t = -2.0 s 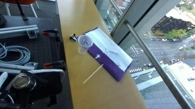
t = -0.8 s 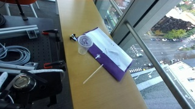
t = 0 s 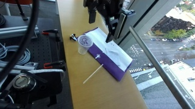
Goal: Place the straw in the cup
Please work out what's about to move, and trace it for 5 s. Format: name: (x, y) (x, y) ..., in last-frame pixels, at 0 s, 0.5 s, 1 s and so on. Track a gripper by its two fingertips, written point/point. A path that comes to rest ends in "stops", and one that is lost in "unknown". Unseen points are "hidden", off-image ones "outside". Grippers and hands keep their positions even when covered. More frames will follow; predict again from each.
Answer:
white straw: (93, 74) (93, 73) (79, 53) (73, 45) (73, 45) (73, 45) (72, 45) (72, 45) (68, 37) (58, 15) hidden
clear plastic cup with lid: (84, 45) (84, 44) (70, 19) (64, 8) stops
black robot gripper: (92, 23)/(108, 42) (90, 29)/(104, 45) (83, 21)/(94, 39) (78, 23)/(89, 40) (75, 30)/(85, 46) (74, 35)/(83, 47) (76, 39)/(81, 45) (78, 41)/(80, 43) (76, 33)/(77, 35) (68, 13)/(70, 15) outside

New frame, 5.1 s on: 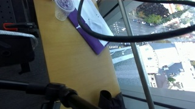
black robot gripper: outside (63, 0)/(64, 0) (67, 0)/(68, 0) (68, 0)/(69, 0) (67, 0)/(68, 0) (66, 0)/(67, 1) (65, 0)/(66, 1) (66, 0)/(66, 1) stops

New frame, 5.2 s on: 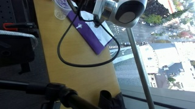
white straw: hidden hidden hidden hidden (62, 1) (63, 1) (67, 1) (62, 2) (56, 4) stops
black robot gripper: (66, 0)/(67, 0) (66, 0)/(67, 0) (66, 0)/(66, 0) (64, 0)/(65, 1) (63, 0)/(64, 2) (64, 1)/(65, 4) (61, 1)/(67, 9) (60, 5)/(67, 13) (58, 8)/(67, 18) (54, 7)/(64, 16) (44, 9)/(56, 19)

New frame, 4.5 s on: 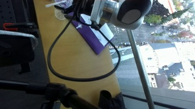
white straw: (56, 4) (56, 4) (56, 4) (56, 4) (56, 4) (56, 3) (53, 1) stops
clear plastic cup with lid: (64, 7) (64, 7) (64, 7) (64, 7) (64, 7) (63, 7) (60, 5) stops
black robot gripper: (55, 6)/(64, 16) (45, 10)/(56, 20) (41, 7)/(53, 17) (49, 5)/(61, 14) (58, 4)/(70, 12) (65, 2)/(77, 9) (59, 11)/(69, 14) (52, 12)/(60, 12) (49, 8)/(55, 7) (54, 7)/(58, 6) (57, 8)/(60, 7)

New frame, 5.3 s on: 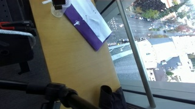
black robot gripper: (56, 9)/(60, 8) (56, 4)/(60, 4) (58, 3)/(62, 2) (58, 8)/(62, 9) (53, 9)/(57, 10) (47, 3)/(49, 5) (47, 2)/(49, 4) (47, 4)/(49, 6) (46, 5)/(49, 6) stops

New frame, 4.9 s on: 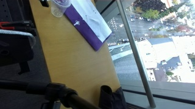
black robot gripper: (45, 5)/(48, 7) (45, 5)/(48, 6) (45, 4)/(48, 6) (44, 3)/(47, 5) (40, 1)/(43, 2) outside outside outside outside outside outside

